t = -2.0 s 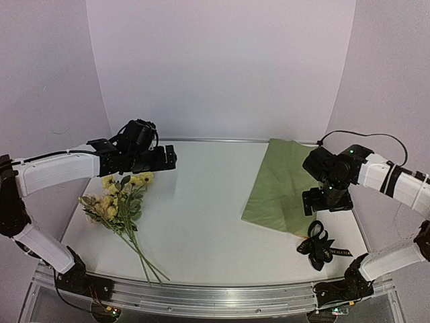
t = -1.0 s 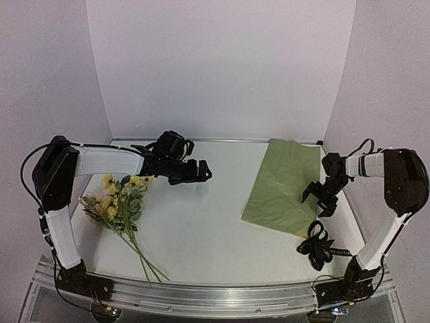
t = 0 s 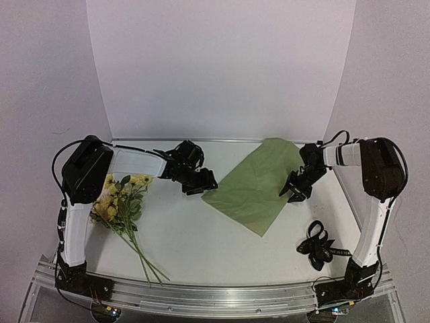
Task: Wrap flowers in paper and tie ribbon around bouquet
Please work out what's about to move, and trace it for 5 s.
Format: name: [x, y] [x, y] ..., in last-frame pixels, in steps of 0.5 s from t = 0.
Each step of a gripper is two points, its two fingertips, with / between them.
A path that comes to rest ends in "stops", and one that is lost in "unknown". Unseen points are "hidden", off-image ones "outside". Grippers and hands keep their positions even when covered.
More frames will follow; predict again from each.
green and tan wrapping paper: [259, 186] [259, 186] [261, 188] [243, 187] [223, 186] [215, 186] [218, 186] [221, 186] [229, 185] [231, 201] [227, 205]
left gripper: [218, 187]/[211, 172] [215, 190]/[209, 176] [211, 197]/[209, 193] [221, 198]/[220, 195] [233, 199]/[232, 195] [251, 207]/[251, 204] [260, 212]/[259, 209] [262, 215]/[261, 212] [260, 217]/[259, 215] [230, 191]/[230, 188] [211, 209]/[210, 206]
right gripper: [279, 195]/[288, 202] [279, 196]/[288, 202] [279, 196]/[288, 202] [270, 199]/[279, 205] [259, 202]/[269, 209] [278, 196]/[291, 208] [281, 171]/[299, 188] [269, 169]/[281, 182] [274, 193]/[278, 195] [285, 223]/[287, 226] [282, 236]/[285, 238]

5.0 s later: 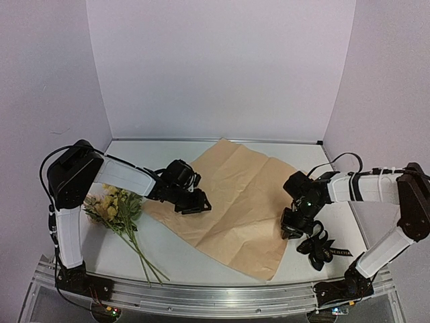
yellow flower bunch: [121, 209] [121, 209] [121, 209] [121, 209] [121, 209] [121, 208] [122, 205] [137, 175] [176, 136] [201, 149] [227, 162]
left gripper: [211, 209]/[210, 206] [205, 208]/[204, 205] [198, 207]/[197, 204] [174, 209]/[178, 202] [122, 227]/[142, 209] [114, 245]/[139, 226] [122, 237]/[135, 229] [138, 208]/[143, 207] [171, 168]/[177, 167] [196, 172]/[202, 171] [221, 176]/[227, 175]
right gripper: [282, 236]/[285, 238] [262, 231]/[266, 233] [241, 225]/[245, 228] [227, 223]/[232, 225] [224, 221]/[229, 223] [218, 214]/[225, 218] [226, 211]/[234, 215] [250, 216]/[259, 220] [273, 222]/[283, 227] [276, 224]/[287, 229] [278, 227]/[290, 231]

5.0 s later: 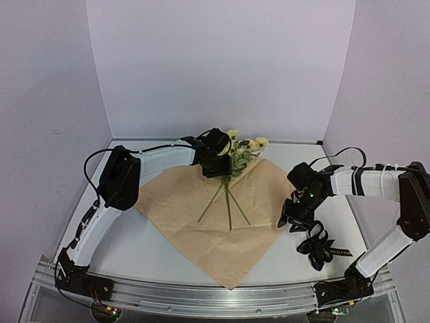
green and tan wrapping paper: [221, 207] [221, 207] [221, 207] [221, 207] [219, 208] [216, 209] [215, 209] [213, 210] [211, 211] [210, 211] [210, 214]
yellow flower bunch: [229, 163] [228, 165] [228, 165] [228, 165] [226, 166] [224, 168] [223, 169] [221, 170] [220, 170] [219, 171] [219, 175]
left gripper: [223, 176]/[228, 175] [202, 177]/[206, 164] [129, 220]/[159, 200] [138, 236]/[159, 214] [150, 225]/[156, 219] [149, 221]/[151, 218] [147, 220]/[149, 218] [146, 219]/[147, 217] [144, 218]/[146, 216] [143, 217]/[145, 214] [144, 204]/[152, 198]
right gripper: [278, 227]/[290, 231] [274, 219]/[289, 224] [272, 219]/[290, 224] [272, 222]/[289, 227] [266, 227]/[277, 230] [250, 243]/[254, 246] [231, 266]/[235, 268] [212, 287]/[215, 289] [200, 286]/[203, 289] [195, 285]/[199, 288] [202, 278]/[205, 281]

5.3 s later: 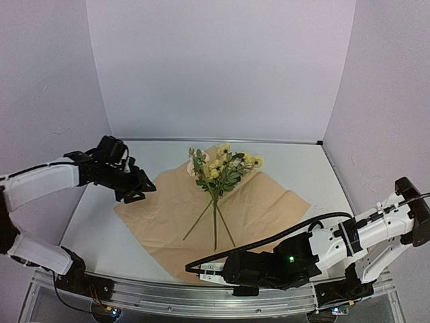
green and tan wrapping paper: [210, 215] [210, 215] [210, 215] [210, 212] [210, 210] [211, 207] [213, 204] stops
left gripper: [145, 198]/[156, 189] [183, 213]/[187, 210] [194, 222]/[198, 220] [189, 211]/[192, 208] [181, 196]/[184, 193] [181, 192]/[184, 188] [190, 201]/[192, 198] [196, 221]/[198, 218] [196, 224]/[198, 220] [207, 222]/[210, 219] [219, 220]/[222, 218]
right gripper: [205, 275]/[208, 277] [208, 263]/[211, 266] [208, 258]/[212, 260] [209, 236]/[212, 239] [210, 212]/[213, 215] [212, 195]/[216, 198] [215, 186]/[219, 189] [222, 186]/[226, 192] [237, 191]/[244, 203] [250, 204]/[259, 214] [264, 218]/[274, 225]

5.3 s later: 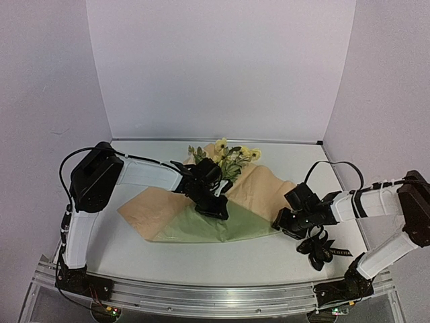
green and tan wrapping paper: [213, 203] [213, 203] [213, 203] [213, 202] [213, 201] [213, 201] [213, 202] [213, 205] [212, 207] [212, 210] [206, 211]
left gripper: [226, 219]/[228, 217] [226, 220]/[229, 217] [227, 221]/[230, 218] [234, 226]/[237, 223] [238, 236]/[241, 233] [241, 231]/[244, 228] [242, 224]/[245, 221] [229, 229]/[232, 226] [214, 236]/[217, 233] [199, 242]/[202, 240] [195, 238]/[198, 235]
right gripper: [272, 227]/[283, 231] [278, 227]/[283, 231] [280, 228]/[282, 230] [282, 224]/[284, 227] [280, 225]/[282, 228] [279, 224]/[282, 228] [277, 224]/[279, 227] [276, 224]/[278, 227] [275, 224]/[277, 227] [274, 223]/[276, 227] [249, 225]/[251, 228]

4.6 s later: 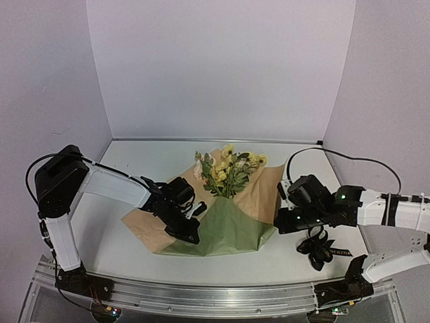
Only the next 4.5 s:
green and tan wrapping paper: [212, 211] [205, 211] [200, 212] [198, 211] [196, 210] [195, 209] [194, 209] [193, 208] stops
left gripper: [196, 244]/[199, 241] [195, 237]/[198, 234] [194, 224]/[198, 221] [197, 204]/[203, 200] [201, 199]/[212, 196] [206, 197]/[213, 194] [204, 200]/[207, 197] [198, 203]/[200, 200] [191, 204]/[194, 200] [189, 193]/[193, 188]
right gripper: [274, 223]/[276, 227] [243, 225]/[245, 228] [220, 227]/[223, 230] [217, 228]/[219, 230] [214, 224]/[216, 227] [212, 223]/[216, 227] [219, 224]/[227, 229] [225, 230]/[232, 235] [230, 237]/[234, 241] [230, 237]/[234, 241]

